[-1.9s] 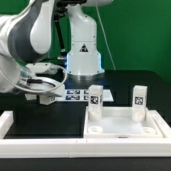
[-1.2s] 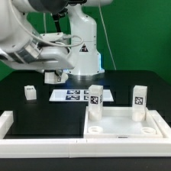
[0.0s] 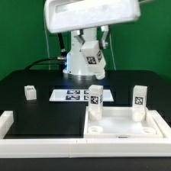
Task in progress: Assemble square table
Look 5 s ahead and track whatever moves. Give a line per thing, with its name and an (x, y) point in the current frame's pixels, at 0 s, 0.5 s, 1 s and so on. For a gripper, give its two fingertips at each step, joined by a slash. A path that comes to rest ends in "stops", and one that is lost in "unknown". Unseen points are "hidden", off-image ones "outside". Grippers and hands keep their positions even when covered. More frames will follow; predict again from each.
white table leg: (94, 59) (138, 71) (151, 84) (154, 92) (153, 101) (152, 109) (152, 110) (152, 116) (153, 117) stops
gripper: (87, 51)/(99, 49) (137, 62)/(151, 62) (146, 70)/(161, 70) (148, 81)/(163, 81) (147, 90)/(163, 90) (147, 97)/(162, 98) (146, 98)/(161, 99) (146, 106)/(160, 106) (147, 106)/(162, 107) (138, 106)/(169, 107) (133, 99)/(165, 101)

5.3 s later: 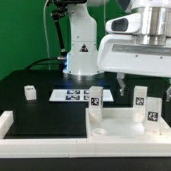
gripper: (128, 97)/(161, 100) (145, 100)/outside (143, 103)/outside (151, 104)/(166, 106) (150, 104)/(160, 107) (149, 104)/(155, 107) (145, 103)/outside (141, 110)/outside (148, 111)/(166, 112) (148, 109)/(160, 113) (151, 109)/(154, 113)

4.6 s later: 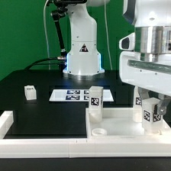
gripper: (149, 109)/(158, 113) (152, 109)/(154, 113) (147, 108)/outside (139, 112)/outside (146, 112)/(163, 113) (147, 109)/(156, 113) (150, 110)/(152, 115) (144, 108)/(167, 116) (139, 113)/outside (148, 114)/(168, 115) (148, 114)/(162, 116)

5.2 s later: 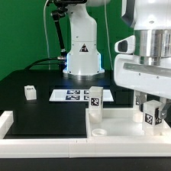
gripper: (147, 113)/(158, 116) (148, 113)/(152, 118) (151, 112)/(154, 118) (150, 110)/outside (137, 113)/outside (136, 114)/(167, 113) (142, 114)/(160, 114) (144, 114)/(158, 115) (146, 113)/(155, 118) (147, 112)/(151, 118) (149, 111)/(148, 116)

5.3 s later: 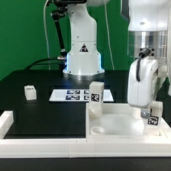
gripper: (150, 111)/(148, 116) (149, 111)/(147, 116) (138, 93)/(136, 101) (131, 87)/(128, 95) (117, 87)/(117, 94) (85, 79)/(93, 84) (73, 81)/(92, 85) (38, 81)/(60, 83) (35, 82)/(60, 82) (28, 86)/(50, 85) (30, 88)/(52, 87)

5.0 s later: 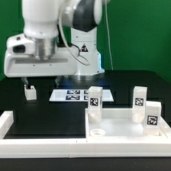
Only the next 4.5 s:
white table leg: (30, 93) (30, 93) (30, 93) (30, 93) (30, 93) (30, 91) (32, 83) (35, 72) (42, 62) (43, 61)
gripper: (30, 88)/(52, 87) (25, 93)/(46, 91) (20, 87)/(40, 86) (19, 90)/(39, 88) (21, 90)/(35, 89) (23, 89)/(32, 89) (28, 74)/(37, 74) (27, 71)/(36, 71) (33, 52)/(45, 52) (32, 54)/(44, 54)

